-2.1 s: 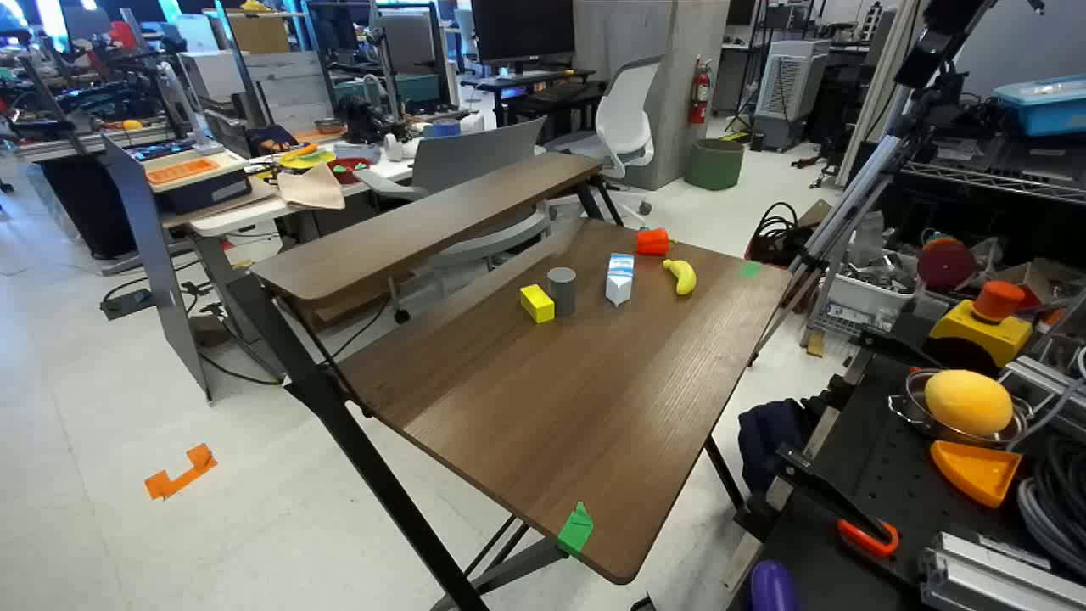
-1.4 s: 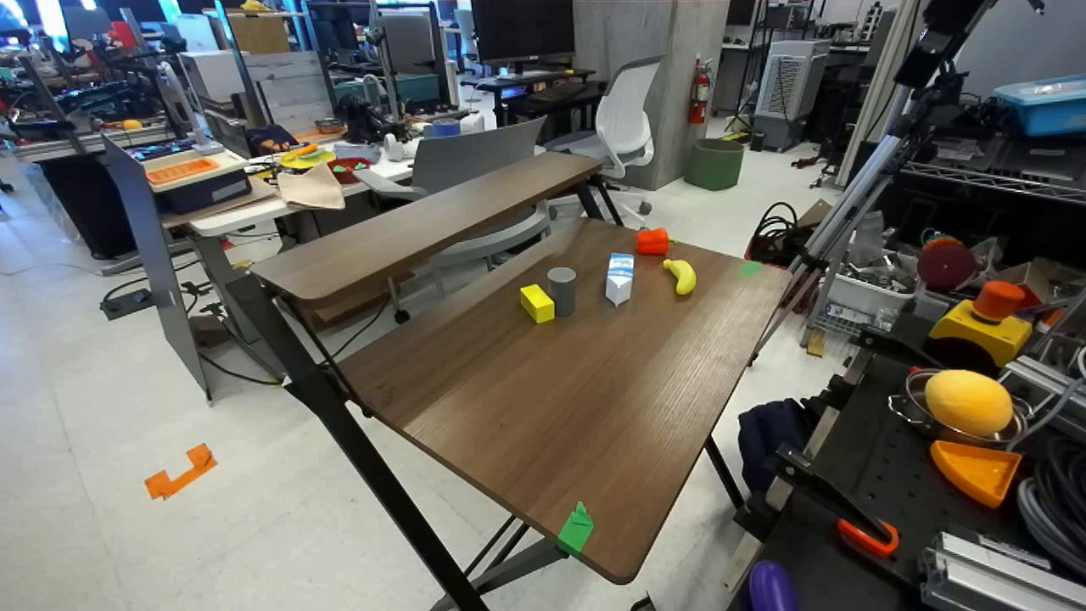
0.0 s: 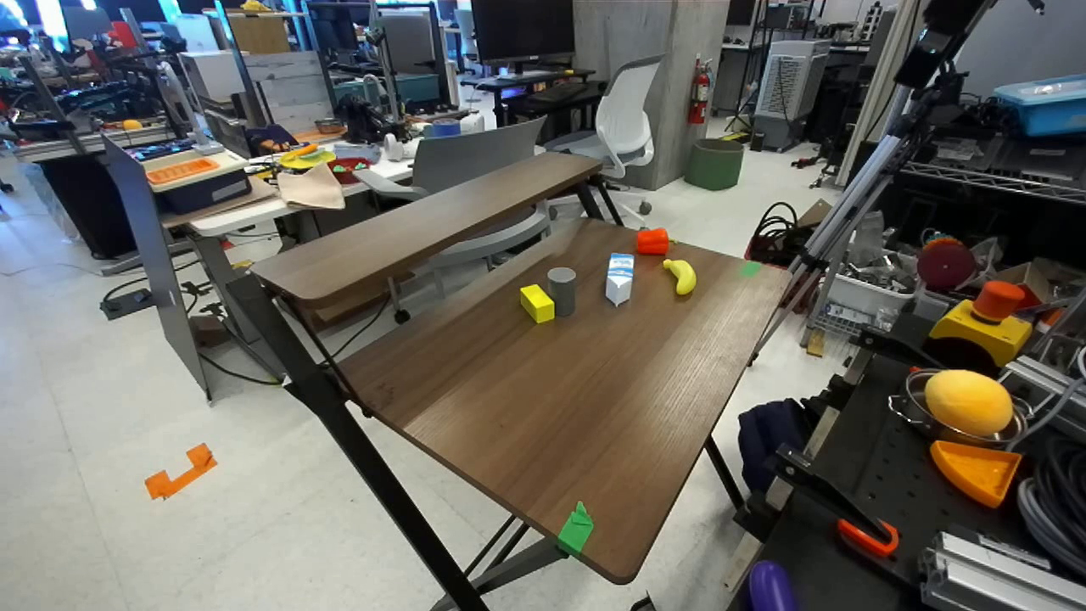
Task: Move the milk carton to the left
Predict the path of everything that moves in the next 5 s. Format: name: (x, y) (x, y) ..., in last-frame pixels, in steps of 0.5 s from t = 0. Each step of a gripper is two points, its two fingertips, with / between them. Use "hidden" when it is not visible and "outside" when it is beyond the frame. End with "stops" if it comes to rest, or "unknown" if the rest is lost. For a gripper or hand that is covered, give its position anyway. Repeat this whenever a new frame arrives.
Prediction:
gripper: (937, 55)/(909, 82) (937, 55)/(909, 82) (937, 55)/(909, 82) (937, 55)/(909, 82) (871, 60)/(840, 72) (750, 103)/(709, 100) (653, 200)/(604, 200) (639, 218)/(588, 212) (664, 270)/(613, 268) (643, 293)/(597, 293) (626, 290)/(600, 291)

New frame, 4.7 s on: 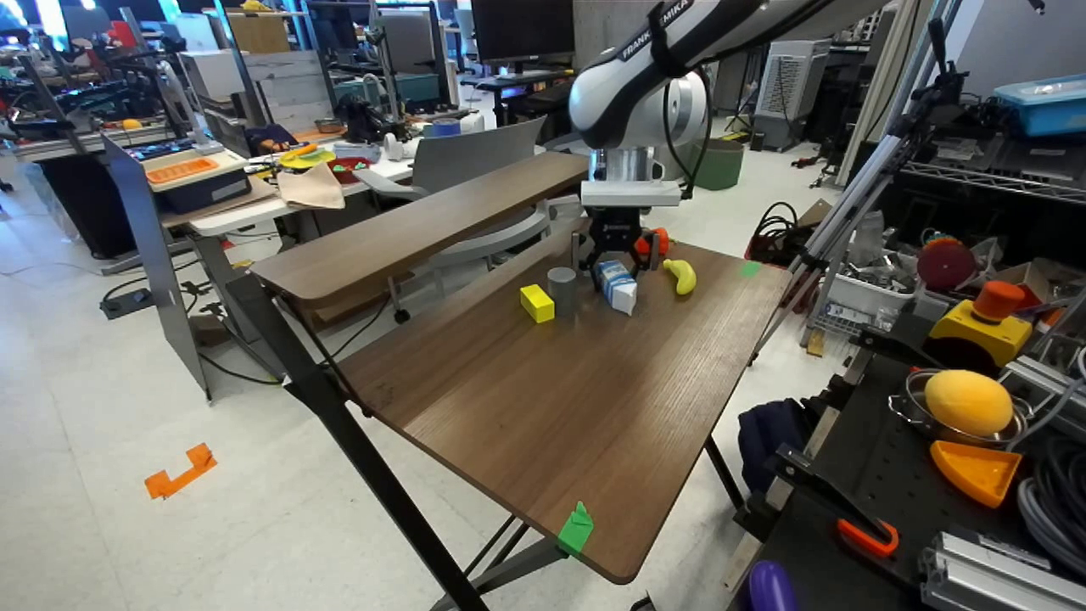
blue and white milk carton: (618, 287) (621, 281) (625, 275) (630, 272) (635, 289) (631, 310) (626, 325) (621, 335) (617, 345) stops
gripper: (631, 292)/(599, 293) (630, 290)/(604, 292) (635, 279)/(609, 282) (640, 267)/(614, 271) (645, 284)/(620, 291) (637, 303)/(612, 314) (627, 317)/(603, 331) (618, 326)/(595, 342) (620, 338)/(596, 355) (615, 337)/(590, 355) (622, 323)/(576, 355)

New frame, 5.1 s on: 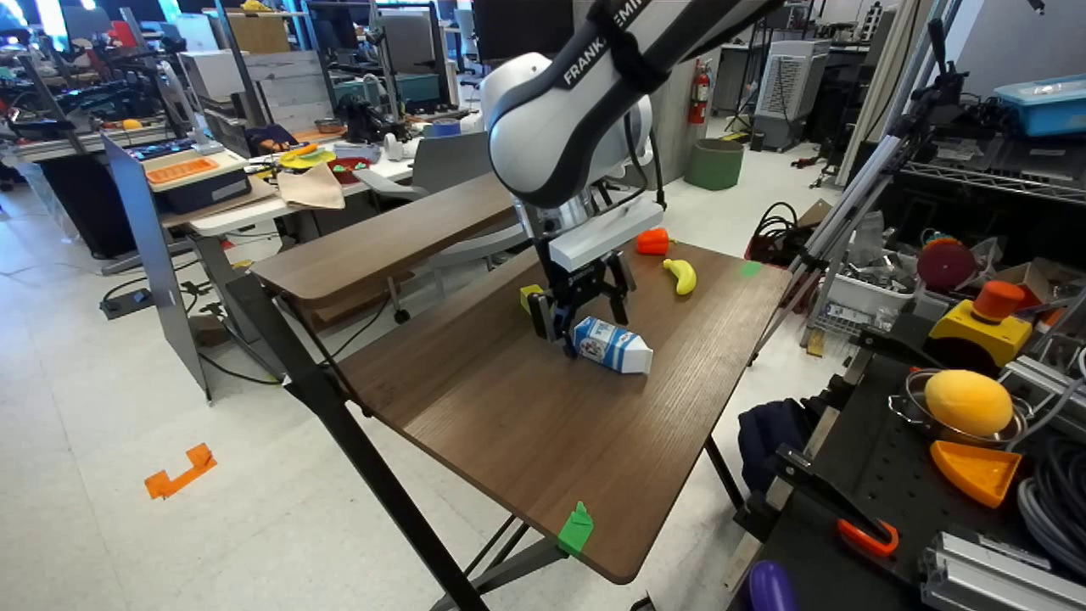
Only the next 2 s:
gripper: (622, 322)/(576, 354) (617, 311)/(571, 341) (618, 302)/(573, 332) (624, 300)/(580, 331) (628, 301)/(585, 332)

